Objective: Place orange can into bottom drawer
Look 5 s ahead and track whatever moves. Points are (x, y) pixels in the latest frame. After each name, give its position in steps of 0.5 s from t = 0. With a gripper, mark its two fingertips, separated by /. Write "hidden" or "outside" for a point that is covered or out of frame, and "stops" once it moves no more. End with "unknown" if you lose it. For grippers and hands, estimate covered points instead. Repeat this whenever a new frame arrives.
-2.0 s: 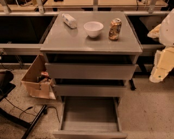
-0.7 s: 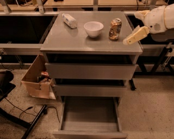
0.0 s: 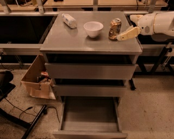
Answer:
orange can: (115, 29) (115, 29) (115, 29) (115, 29) (115, 29) (115, 29) (116, 29) (124, 23) (132, 17) (142, 41) (141, 74)
robot gripper: (118, 38)/(131, 17) (116, 35)/(130, 15) (112, 30)/(130, 12) (110, 28)/(127, 13) (107, 28)/(117, 20) (109, 27)/(114, 21) (110, 26)/(113, 22) (117, 21)/(122, 14) (124, 15)/(131, 7) (133, 41)/(141, 30) (133, 72)/(141, 64)

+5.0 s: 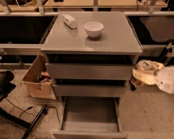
orange can: (141, 74) (135, 89) (132, 94) (130, 96) (121, 102) (110, 107) (103, 109) (100, 109) (93, 112) (86, 112) (86, 108)
robot gripper: (133, 72)/(141, 64) (129, 87)/(137, 80) (126, 92)/(134, 86) (124, 93)/(132, 88) (116, 99)/(123, 94) (105, 106)/(112, 100) (98, 108)/(104, 102) (95, 109)/(100, 102) (89, 114)/(92, 107) (82, 115)/(85, 107) (82, 111)/(85, 103)

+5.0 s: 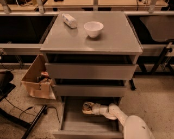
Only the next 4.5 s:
robot gripper: (82, 111)/(85, 103) (82, 109)/(84, 102) (82, 110)/(84, 103) (82, 110)/(84, 102) (82, 110)/(84, 102) (82, 112)/(85, 101) (83, 117)/(88, 97) (89, 121)/(94, 100) (105, 123)/(110, 101) (119, 123)/(128, 98)

